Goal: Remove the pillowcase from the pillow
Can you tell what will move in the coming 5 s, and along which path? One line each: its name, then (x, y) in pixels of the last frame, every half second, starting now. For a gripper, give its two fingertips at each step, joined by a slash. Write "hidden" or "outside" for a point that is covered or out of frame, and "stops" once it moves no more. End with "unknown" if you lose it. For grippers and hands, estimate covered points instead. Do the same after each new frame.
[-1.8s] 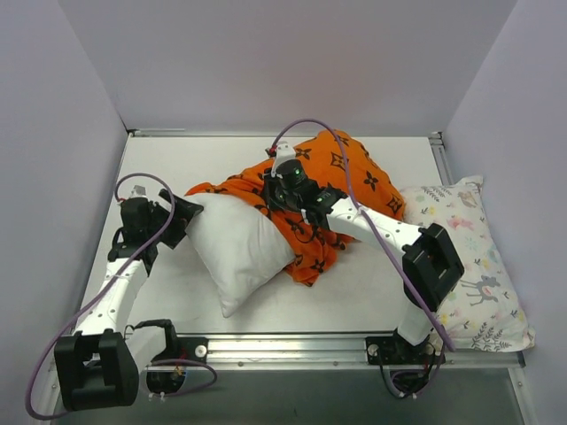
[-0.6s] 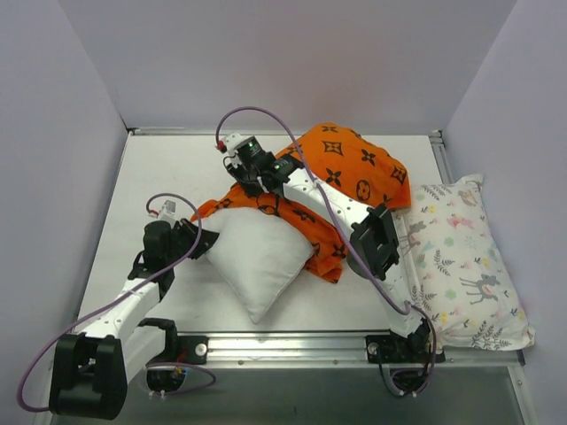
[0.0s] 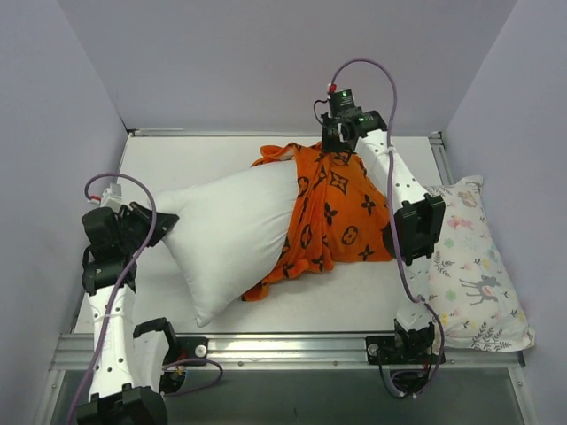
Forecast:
white pillow: (264, 227) (259, 221) (253, 215) (257, 215) (259, 207) (242, 206) (221, 210) (218, 229) (222, 231) stops
orange patterned pillowcase: (328, 213) (312, 215) (306, 212) (311, 209) (312, 207) (305, 209) (296, 218) (285, 243) (284, 243) stops
robot's left gripper: (174, 217)/(174, 217) (166, 207)/(169, 205) (147, 164)/(174, 151) (215, 257)/(243, 250) (211, 254)/(232, 237) (203, 214)/(203, 214) (140, 198)/(140, 198) (168, 171)/(170, 170) (184, 179)/(205, 165) (159, 190)/(180, 174) (193, 241)/(211, 223)
robot's right gripper: (324, 150)/(327, 150) (291, 155)/(314, 155) (289, 205)/(319, 197) (284, 250)/(309, 243) (295, 244)/(298, 243) (311, 228)/(314, 227) (337, 212)/(340, 212) (308, 179)/(311, 179) (294, 156)/(321, 156) (303, 213)/(332, 205) (272, 265)/(301, 251)

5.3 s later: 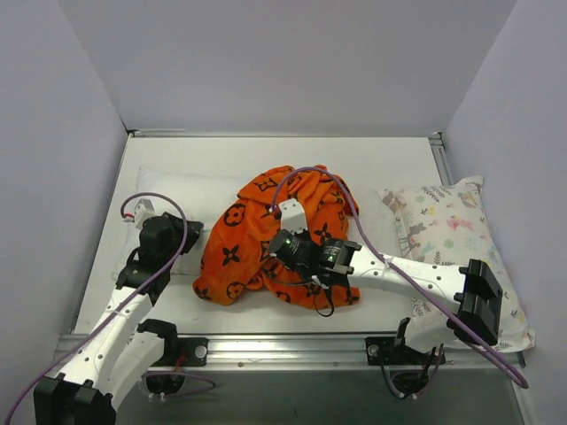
white pillow: (223, 227) (216, 209) (214, 204) (214, 204) (214, 200) (213, 200) (212, 201) (207, 197) (197, 191) (198, 199) (202, 203)
orange patterned pillowcase: (282, 237) (285, 207) (278, 211) (276, 211) (305, 204) (307, 209) (305, 209) (303, 206) (317, 201) (338, 200) (391, 213)
robot's left gripper: (197, 226)/(200, 223) (182, 197)/(182, 197) (176, 193)/(176, 193) (177, 193)/(177, 193) (176, 189)/(176, 189) (184, 184)/(199, 172) (221, 239)/(241, 220) (224, 221)/(228, 214) (192, 214)/(192, 214) (186, 222)/(186, 222) (185, 231)/(185, 231)
robot's right gripper: (289, 249)/(292, 248) (371, 219)/(374, 220) (316, 233)/(345, 228) (297, 249)/(311, 244) (370, 220)/(373, 221) (362, 225)/(365, 226) (347, 229)/(350, 229) (349, 226)/(352, 226) (382, 204)/(385, 205) (393, 173)/(396, 175) (435, 145)/(439, 146)

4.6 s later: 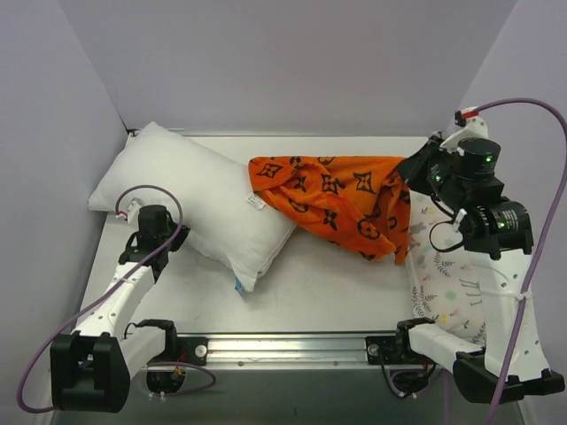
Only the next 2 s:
white pillow: (198, 200) (204, 204) (204, 204) (206, 205) (206, 209)
orange patterned pillowcase: (341, 200) (407, 218) (374, 227) (346, 232) (347, 233)
robot's left gripper: (185, 228)/(185, 228) (186, 231)/(186, 231) (191, 233)/(191, 233) (196, 234)/(196, 234) (194, 221)/(215, 216)
robot's right gripper: (398, 164)/(401, 165) (442, 146)/(445, 148) (371, 133)/(374, 134) (359, 228)/(365, 230) (355, 214)/(387, 221)

